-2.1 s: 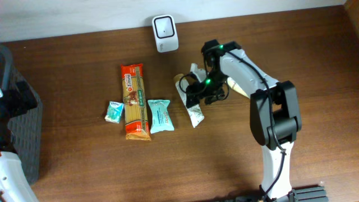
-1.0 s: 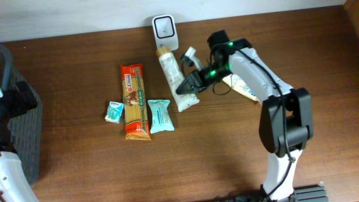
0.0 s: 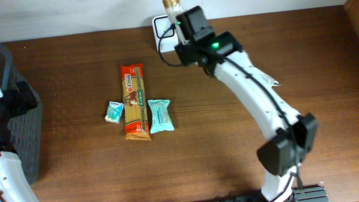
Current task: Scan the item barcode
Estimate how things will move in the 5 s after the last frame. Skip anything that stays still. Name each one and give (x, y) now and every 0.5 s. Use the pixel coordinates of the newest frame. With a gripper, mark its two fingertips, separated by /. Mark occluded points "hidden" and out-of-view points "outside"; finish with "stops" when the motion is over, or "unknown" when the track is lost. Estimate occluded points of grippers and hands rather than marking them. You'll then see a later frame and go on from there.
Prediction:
white tube with tan cap: (178, 24) (174, 30) (194, 52) (213, 74) (223, 88) (232, 90) stops
teal wipes packet: (160, 116) (160, 116) (160, 116) (160, 116) (160, 116) (160, 116) (160, 116) (163, 116) (171, 112) (178, 108) (184, 104)
right gripper: (178, 35)/(184, 35) (181, 34)/(185, 34) (197, 60)/(203, 60) (214, 87)/(220, 86) (211, 93)/(218, 93) (198, 82)/(206, 83) (146, 123)/(167, 119) (153, 128)/(171, 118) (166, 116)/(176, 112) (173, 112)/(180, 110) (171, 118)/(180, 116)

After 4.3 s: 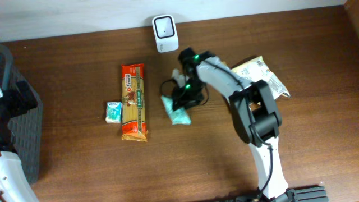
teal wipes packet: (176, 109) (182, 106) (188, 102) (192, 99) (192, 99) (194, 98) hidden (195, 102) stops
right gripper: (173, 109)/(179, 108) (172, 115)/(180, 114) (171, 121)/(181, 119) (166, 119)/(178, 115) (191, 104)/(202, 103) (197, 103)/(206, 103) (190, 109)/(200, 105) (173, 122)/(183, 116) (187, 86)/(195, 85) (187, 102)/(196, 99) (199, 85)/(213, 84)

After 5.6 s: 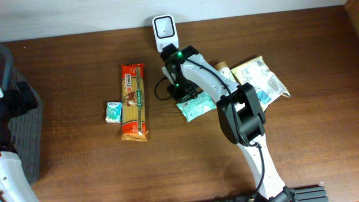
teal wipes packet: (196, 105) (196, 105) (192, 107) (186, 101) (177, 69) (177, 49) (163, 18) (167, 16) (169, 17) (168, 21) (230, 49)
right gripper: (179, 102)/(195, 98) (194, 84)/(216, 77) (193, 95)/(206, 92) (190, 97)/(195, 97) (184, 65)/(188, 67) (184, 47)/(187, 49) (164, 20)/(169, 21) (167, 17)/(172, 18) (170, 20)/(175, 20) (172, 28)/(176, 27) (230, 48)/(234, 49)

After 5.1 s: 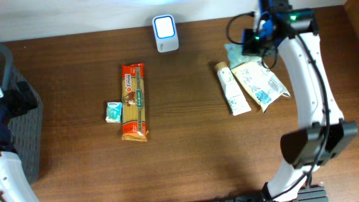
teal wipes packet: (245, 55) (254, 87) stops
red and yellow spaghetti pack: (134, 102) (134, 102) (134, 102) (134, 102) (141, 103) (170, 100) (201, 92) (195, 97) (195, 98) (192, 98) (179, 106)
right gripper: (243, 52)/(247, 54) (254, 72)/(274, 75) (170, 74)/(180, 76) (133, 98)/(145, 96) (140, 100)/(150, 99) (161, 97)/(172, 96) (174, 98)/(190, 96) (156, 104)/(171, 102) (186, 95)/(200, 94) (193, 94)/(202, 92) (181, 95)/(189, 91)

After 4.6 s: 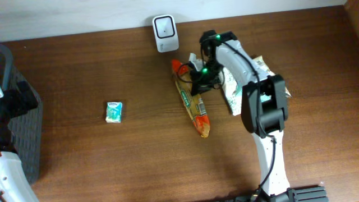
red and yellow spaghetti pack: (191, 98) (174, 109) (162, 117) (156, 118) (158, 121) (184, 116) (182, 119) (189, 117) (188, 117) (174, 119) (175, 85)
right gripper: (192, 95)/(200, 92) (177, 95)/(186, 91) (165, 100)/(175, 96) (156, 110)/(168, 110) (158, 113)/(169, 112) (174, 111)/(184, 107) (170, 114)/(181, 109) (179, 107)/(188, 105) (183, 107)/(192, 105) (171, 109)/(178, 108) (174, 74)/(178, 76)

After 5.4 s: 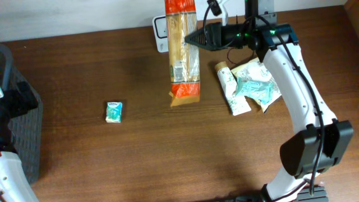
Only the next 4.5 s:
red and yellow spaghetti pack: (183, 49) (167, 29) (154, 12) (151, 17) (156, 25) (205, 51) (253, 72) (270, 76) stops
right gripper: (185, 39)/(188, 41) (165, 34)/(171, 36) (151, 12)/(155, 17) (148, 17)/(152, 21) (152, 24)/(157, 27) (199, 50)/(207, 49) (239, 65)/(249, 63) (210, 57)/(220, 58) (145, 65)/(154, 70) (124, 102)/(131, 105)

